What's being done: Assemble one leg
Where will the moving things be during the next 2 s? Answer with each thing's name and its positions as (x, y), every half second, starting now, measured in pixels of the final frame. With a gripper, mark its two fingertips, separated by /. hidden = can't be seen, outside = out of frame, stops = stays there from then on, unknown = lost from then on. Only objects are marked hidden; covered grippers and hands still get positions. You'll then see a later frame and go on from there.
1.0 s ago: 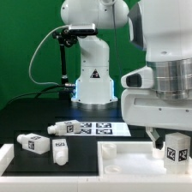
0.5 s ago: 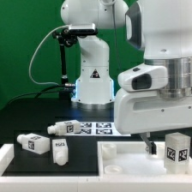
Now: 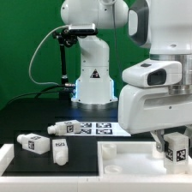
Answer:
gripper: (166, 151)/(183, 148) (168, 150)/(185, 150) (172, 148)/(185, 152) (174, 147)/(183, 153) (181, 148)/(180, 154)

